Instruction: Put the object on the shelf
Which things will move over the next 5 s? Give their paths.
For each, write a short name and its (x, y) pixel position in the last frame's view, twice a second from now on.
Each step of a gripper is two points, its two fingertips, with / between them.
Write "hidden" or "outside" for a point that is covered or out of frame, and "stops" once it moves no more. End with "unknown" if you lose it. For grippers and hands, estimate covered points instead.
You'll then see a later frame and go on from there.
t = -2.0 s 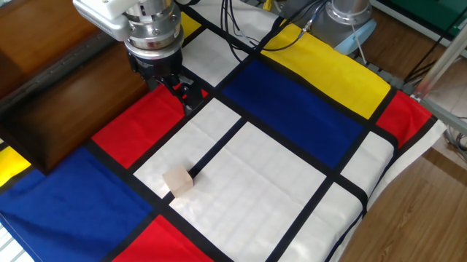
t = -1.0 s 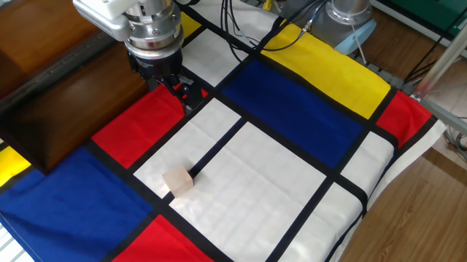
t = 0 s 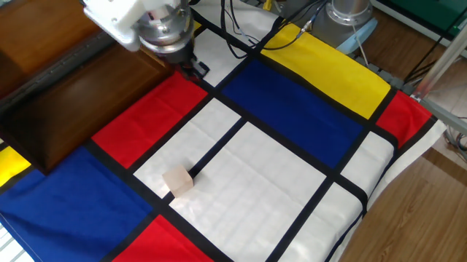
gripper: (189, 74)/(189, 74) (213, 86)/(212, 86) (219, 100)/(219, 100) (220, 110)/(220, 109) (215, 126)/(215, 125) (209, 143)/(208, 143) (209, 148)/(195, 136) (205, 151)/(188, 139) (197, 160)/(181, 149) (195, 159)/(176, 147) (188, 153)/(182, 150)

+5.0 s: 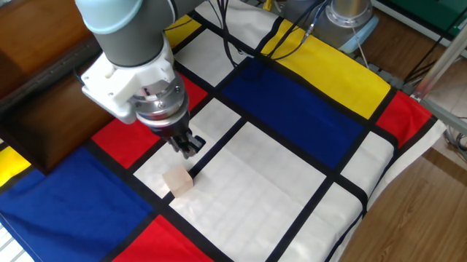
gripper: (188, 153)/(182, 150) (189, 150)/(184, 147) (189, 148)/(184, 145) (189, 147)/(185, 144) (192, 145)/(188, 143) (195, 147)/(194, 147) (194, 158)/(189, 154) (190, 160)/(177, 150) (181, 173)/(163, 161) (172, 185)/(151, 172) (170, 187)/(147, 175)

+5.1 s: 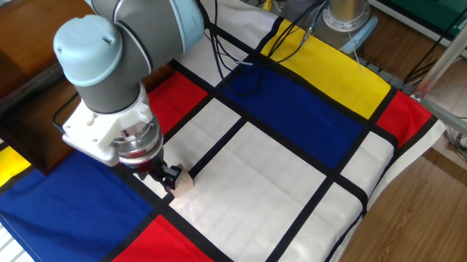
gripper: (169, 187)/(146, 176) (170, 191)/(151, 177) (169, 190)/(151, 173) (166, 189)/(150, 170) (173, 195)/(156, 175) (177, 195)/(161, 176) (177, 190)/(161, 172) (174, 183)/(157, 165) (175, 182)/(157, 162) (178, 183)/(159, 163) (185, 190)/(162, 174)

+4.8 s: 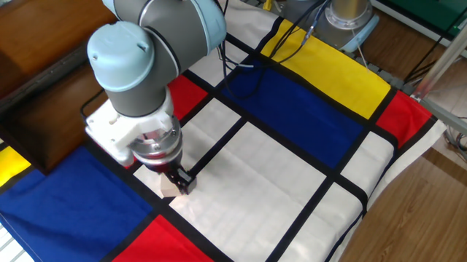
light wooden cube: (173, 184) (173, 184) (173, 184) (173, 184) (173, 184) (172, 184) (171, 184) (172, 181) (168, 180) (163, 171) (158, 152)
gripper: (183, 188)/(162, 170) (185, 187)/(157, 175) (190, 187)/(159, 182) (189, 186)/(158, 184) (186, 183)/(156, 182) (185, 183)/(159, 182) (185, 185)/(160, 184) (175, 186)/(174, 186) (170, 183)/(169, 183) (163, 176)/(163, 175) (159, 155)/(158, 155)

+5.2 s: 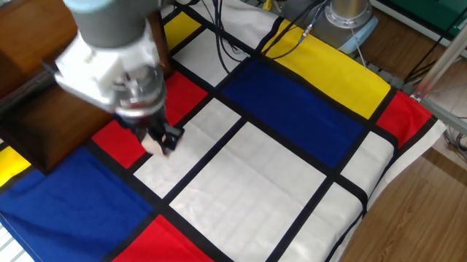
light wooden cube: (156, 143) (158, 111) (161, 103) (156, 107) (149, 116) (154, 108) (153, 74) (153, 53) (151, 49) (147, 51) (139, 54)
gripper: (157, 147)/(157, 147) (156, 119)/(156, 118) (160, 101)/(159, 101) (157, 104)/(157, 103) (146, 116)/(146, 115) (152, 115)/(152, 115) (152, 75)/(151, 75) (152, 49)/(152, 48) (152, 44)/(152, 43) (142, 50)/(141, 50) (135, 52)/(134, 52)

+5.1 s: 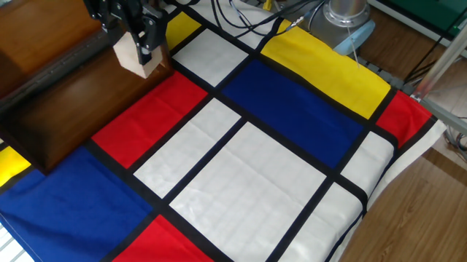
light wooden cube: (138, 55) (137, 32) (128, 3) (128, 1) (130, 0) (125, 0) (116, 0) hidden hidden hidden hidden
gripper: (136, 50)/(136, 50) (138, 25)/(137, 25) outside outside outside outside outside outside outside outside outside

